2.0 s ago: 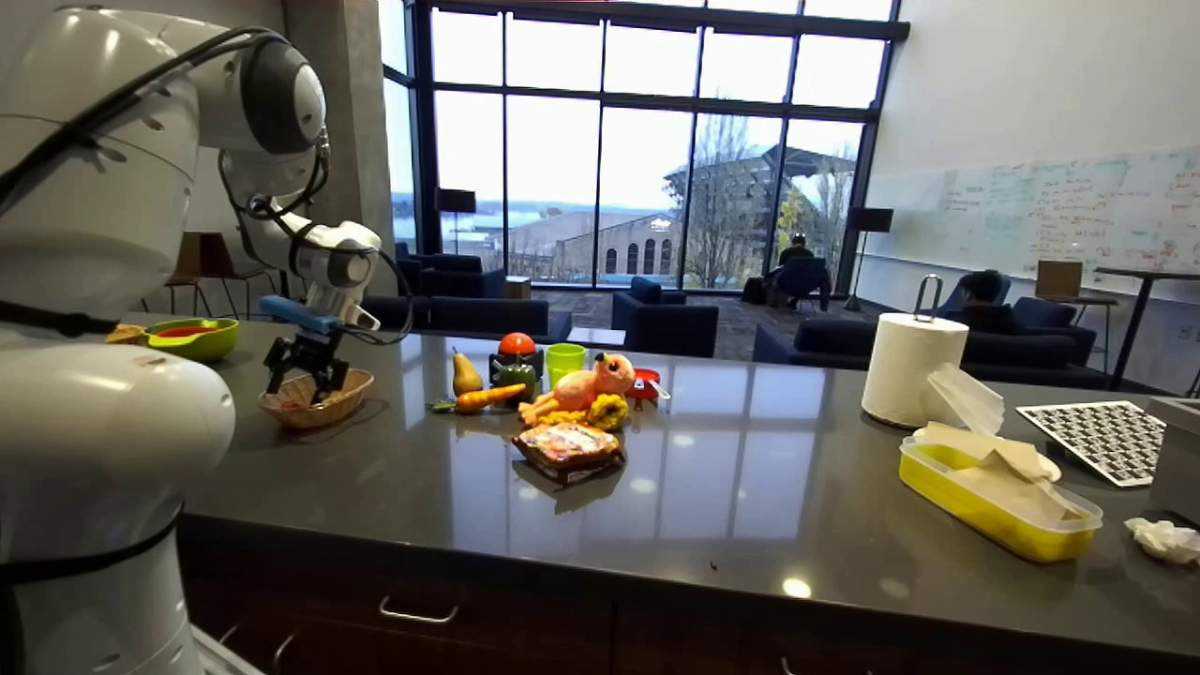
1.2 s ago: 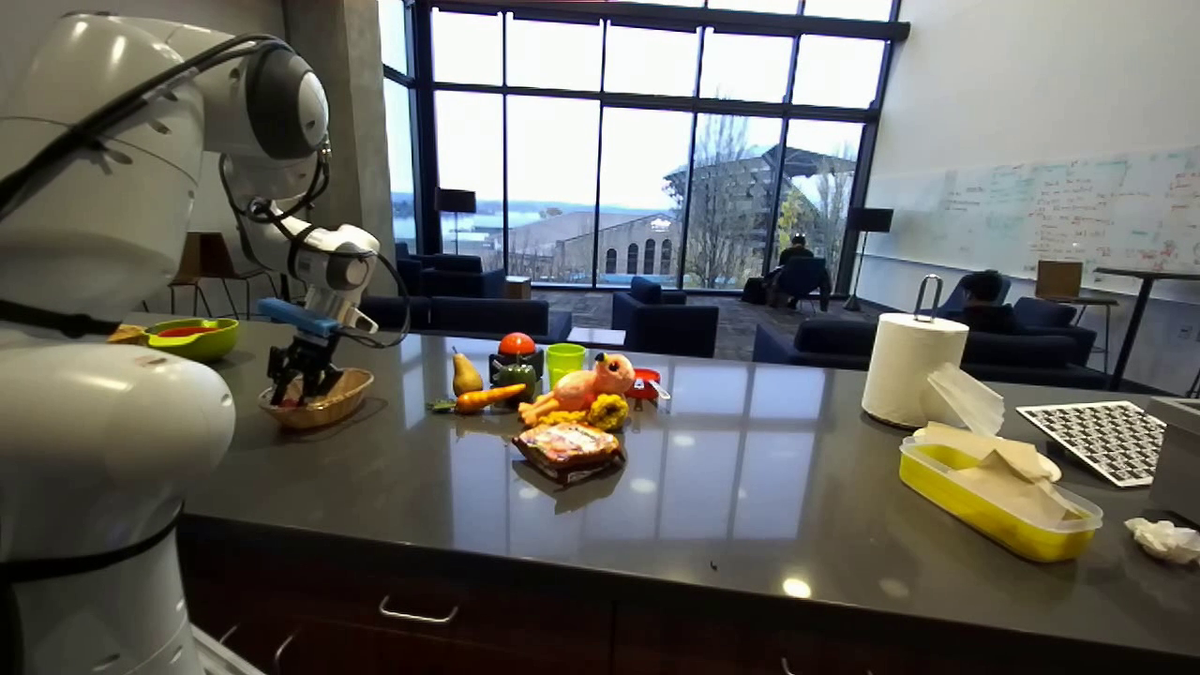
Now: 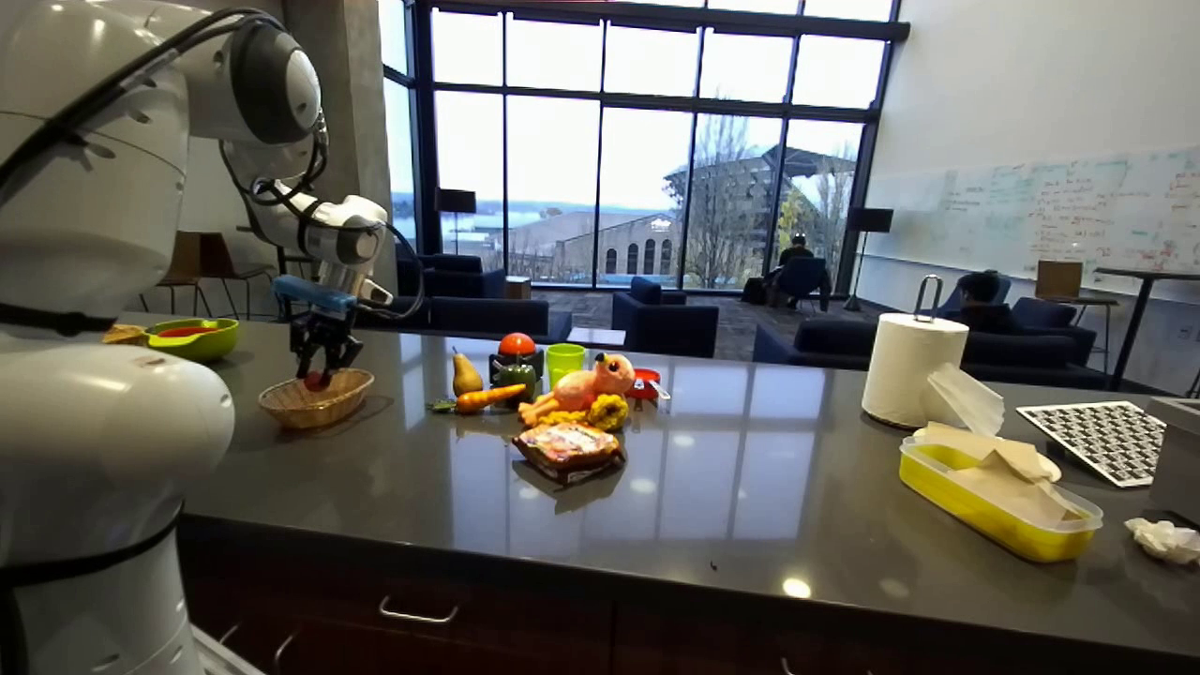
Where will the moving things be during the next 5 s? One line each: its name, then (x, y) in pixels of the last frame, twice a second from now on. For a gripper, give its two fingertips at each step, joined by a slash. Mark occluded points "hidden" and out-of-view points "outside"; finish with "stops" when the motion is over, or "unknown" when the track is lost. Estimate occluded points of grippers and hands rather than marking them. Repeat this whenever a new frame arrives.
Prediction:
small red fruit: (317, 381) (350, 364) (390, 366) (426, 384) (448, 398) (457, 412) (469, 416) stops
black robot gripper: (304, 377)/(326, 381) (336, 360)/(361, 364) (377, 364)/(401, 366) (413, 384)/(437, 386) (434, 398)/(459, 398) (444, 410)/(468, 410) (446, 412)/(480, 412) (454, 396)/(492, 395) (463, 378)/(505, 376) (472, 359)/(517, 356) (480, 359)/(517, 356)

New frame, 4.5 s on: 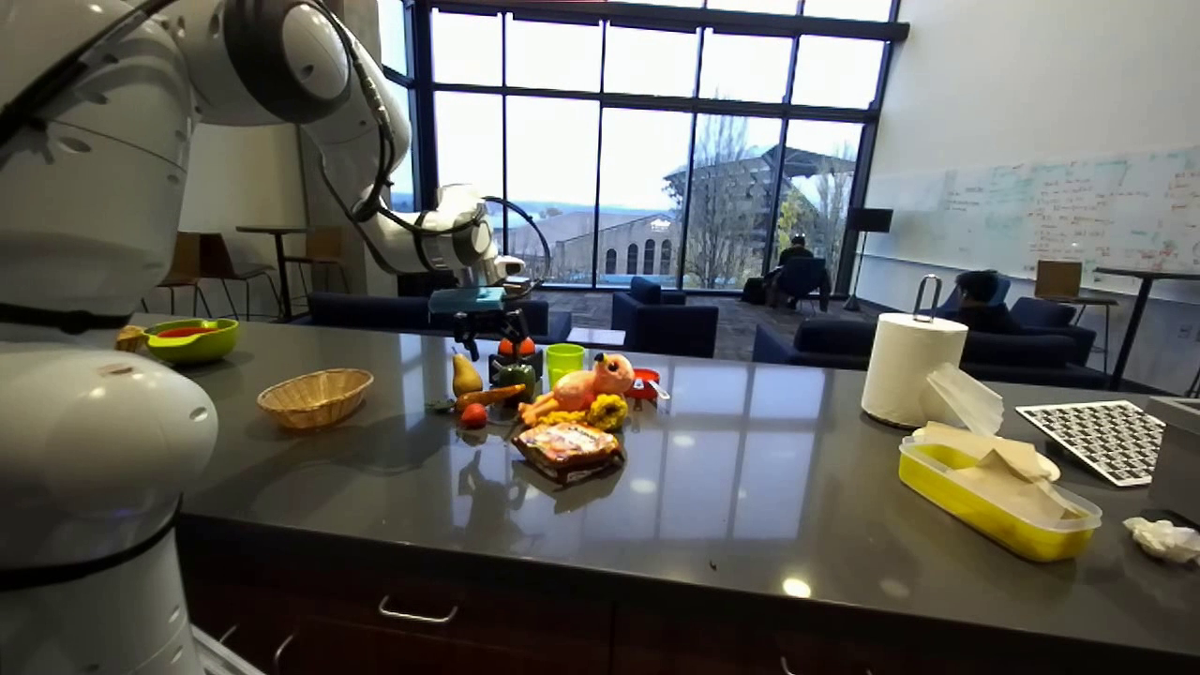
green bell pepper: (512, 383) (511, 383) (511, 383) (510, 383) (508, 381) (500, 372) (476, 351) (433, 341) (392, 346) (364, 352) (347, 360)
black robot gripper: (472, 358)/(518, 354) (481, 359)/(517, 356) (490, 360)/(516, 358) (498, 361)/(514, 360) (503, 361)/(513, 361) (497, 351)/(506, 351) (472, 331)/(482, 331) (428, 322)/(437, 322) (388, 327)/(397, 327) (362, 334)/(372, 334) (345, 341)/(354, 341)

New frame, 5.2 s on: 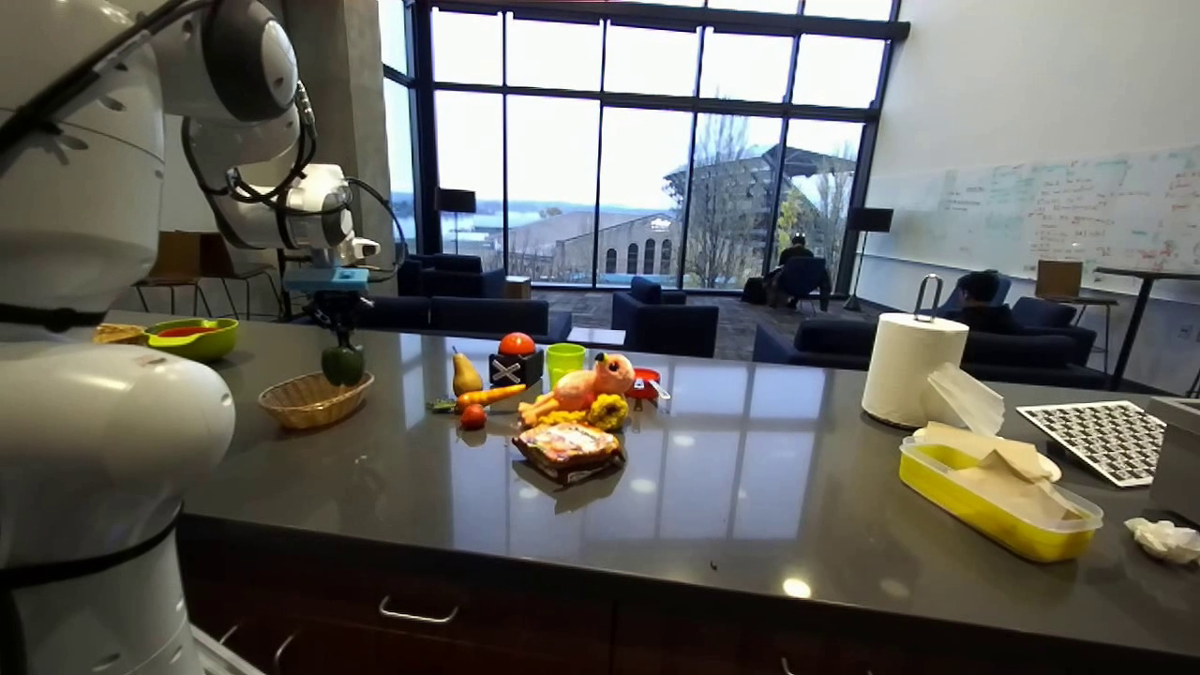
black robot gripper: (339, 345)/(349, 345) (329, 350)/(352, 351) (319, 354)/(356, 356) (334, 343)/(385, 345) (369, 337)/(420, 337) (393, 349)/(442, 346) (417, 360)/(464, 355) (430, 365)/(473, 359) (441, 369)/(480, 362) (448, 368)/(476, 362) (445, 362)/(470, 358)

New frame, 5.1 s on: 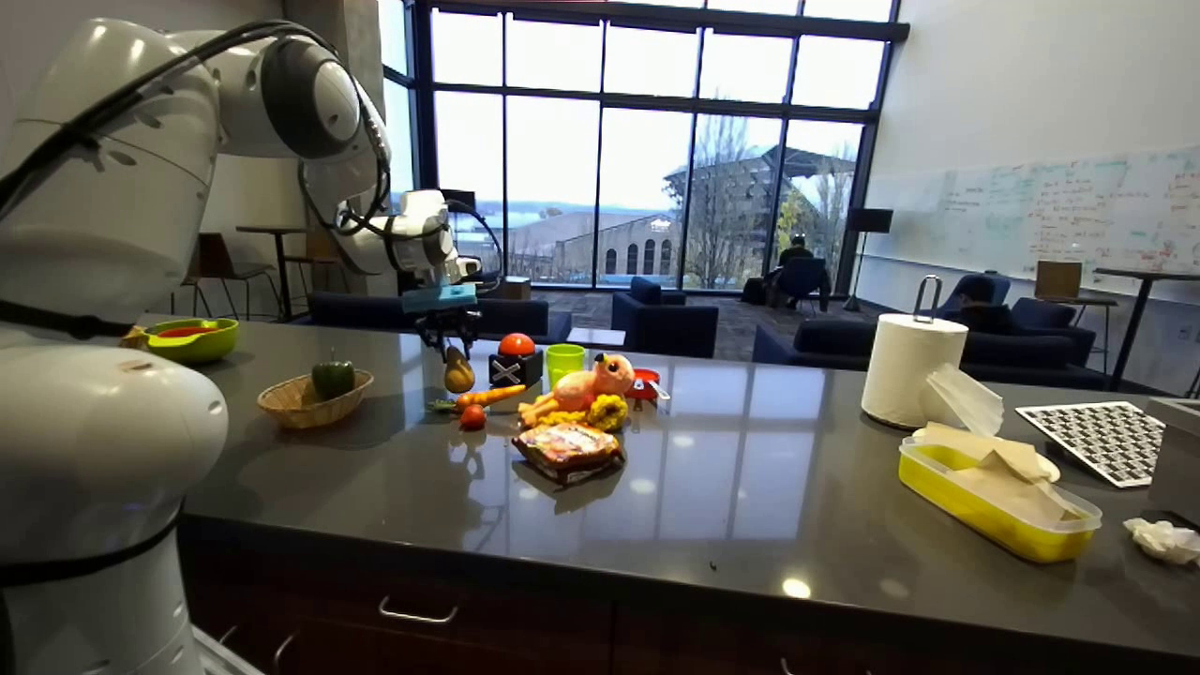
yellow pear: (457, 371) (428, 366) (394, 356) (364, 351) (338, 352) (318, 361) (301, 379) (292, 388) stops
black robot gripper: (443, 360)/(469, 356) (414, 353)/(439, 351) (382, 343)/(408, 343) (352, 337)/(379, 337) (327, 337)/(354, 337) (316, 341)/(345, 344) (318, 348)/(349, 353) (334, 353)/(369, 360) (367, 354)/(408, 364) (407, 362)/(444, 374) (435, 369)/(464, 382)

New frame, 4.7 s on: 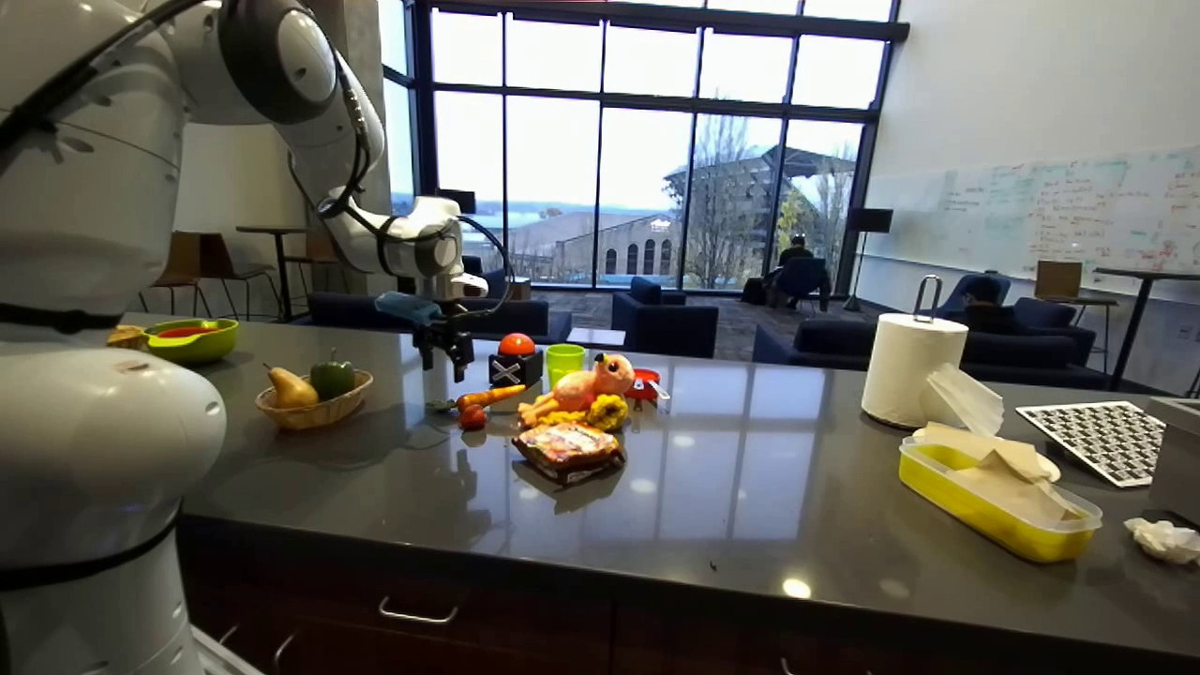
orange carrot: (484, 398) (484, 398) (484, 398) (484, 398) (484, 398) (484, 398) (484, 399) (478, 392) (453, 380) (413, 367) (373, 356)
black robot gripper: (428, 367)/(459, 381) (442, 369)/(467, 384) (455, 373)/(475, 388) (463, 385)/(481, 398) (468, 388)/(484, 403) (472, 390)/(486, 402) (475, 394)/(485, 402) (471, 389)/(478, 398) (447, 377)/(454, 387) (408, 364)/(417, 373) (370, 353)/(379, 362)

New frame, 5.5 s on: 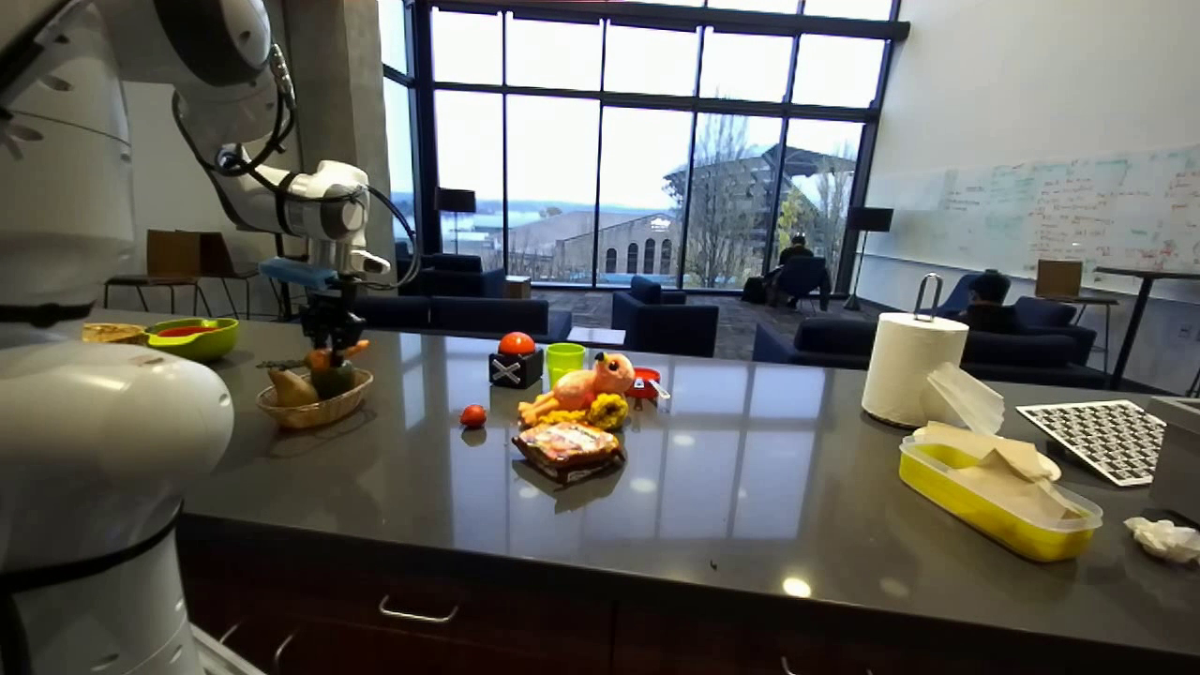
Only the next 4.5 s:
orange carrot: (330, 356) (305, 368) (295, 382) (292, 398) (304, 398) (311, 399) stops
black robot gripper: (326, 354)/(336, 364) (301, 364)/(310, 375) (290, 378)/(301, 390) (288, 394)/(301, 408) (296, 392)/(313, 405) (300, 385)/(327, 398) (321, 377)/(356, 389) (351, 372)/(390, 384) (403, 376)/(436, 389) (431, 382)/(460, 395)

